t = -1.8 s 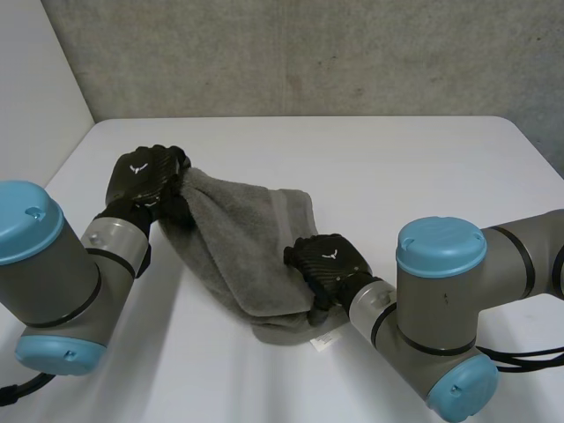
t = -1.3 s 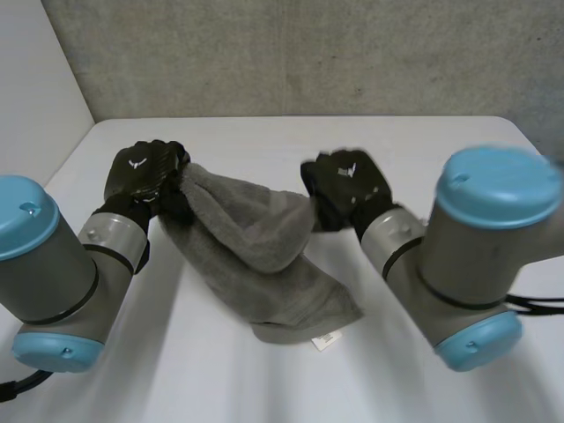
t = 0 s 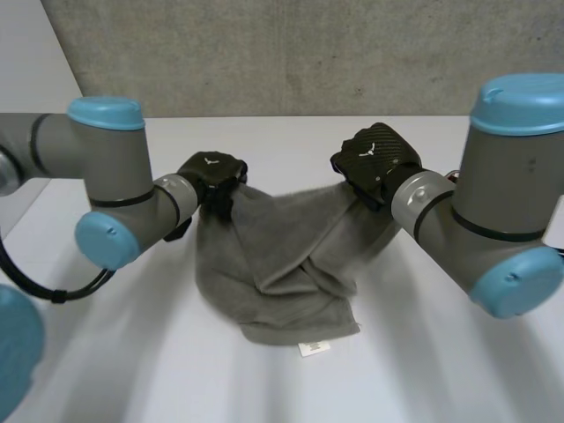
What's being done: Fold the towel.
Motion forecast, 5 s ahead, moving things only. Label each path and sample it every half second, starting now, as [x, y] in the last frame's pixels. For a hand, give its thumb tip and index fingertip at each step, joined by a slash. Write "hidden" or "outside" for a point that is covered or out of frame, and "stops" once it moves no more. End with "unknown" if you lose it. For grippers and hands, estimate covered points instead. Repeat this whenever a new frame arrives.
gray towel: [288, 259] [319, 239] [345, 245] [344, 245] [342, 246] [339, 244] [336, 241] [310, 187] [283, 137] [301, 219] [297, 222]
left robot hand: [226, 219]/[241, 189] [233, 219]/[256, 139] [275, 300]/[306, 236] [290, 330]/[319, 273] [305, 360]/[333, 310] [241, 294]/[261, 255] [176, 229]/[190, 200] [157, 157]/[164, 132] [162, 125]/[169, 99] [150, 251]/[175, 212] [149, 275]/[187, 207]
right robot hand: [373, 207]/[340, 174] [421, 165]/[405, 135] [462, 172]/[448, 146] [457, 180]/[443, 155] [453, 188]/[439, 164] [470, 194]/[444, 168] [487, 201]/[450, 173] [467, 168]/[430, 137] [434, 147]/[402, 114] [442, 259]/[407, 224] [443, 277]/[408, 240]

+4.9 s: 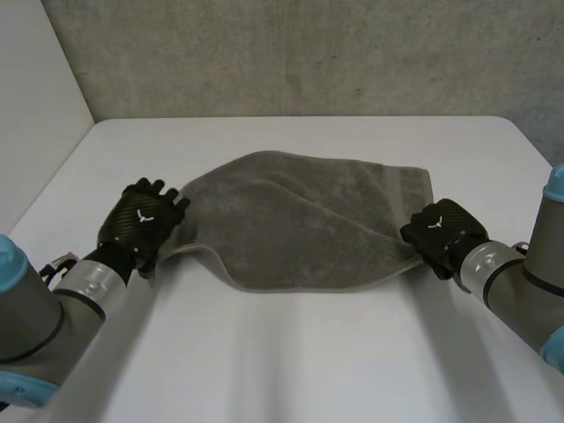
gray towel: [297, 222] [295, 223] [295, 215] [295, 192] [296, 175] [299, 182] [304, 204] [308, 234] [308, 242] [308, 246] [321, 245]
left robot hand: [147, 274]/[186, 202] [157, 277]/[189, 226] [155, 248]/[180, 210] [136, 169]/[155, 135] [124, 118]/[138, 86] [134, 181]/[152, 143] [122, 225]/[148, 177] [120, 230]/[149, 182] [159, 221]/[183, 172] [165, 228]/[192, 150] [175, 244]/[196, 155]
right robot hand: [443, 277]/[408, 240] [442, 281]/[407, 244] [446, 249]/[414, 214] [456, 164]/[430, 134] [463, 109]/[441, 82] [459, 173]/[432, 142] [488, 214]/[451, 176] [503, 216]/[464, 177] [454, 215]/[425, 175] [461, 246]/[427, 186] [501, 270]/[469, 216]

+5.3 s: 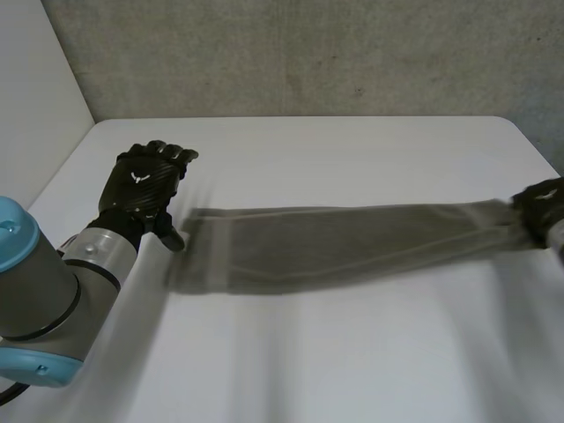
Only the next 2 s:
gray towel: [339, 244] [323, 249] [306, 254] [297, 255] [293, 253]
left robot hand: [179, 247]/[196, 156] [177, 246]/[193, 154] [175, 245]/[191, 152] [176, 239]/[192, 146] [178, 231]/[194, 136]
right robot hand: [537, 243]/[516, 207] [467, 258]/[436, 211] [398, 272]/[356, 215] [367, 261]/[329, 206] [362, 233]/[339, 188]

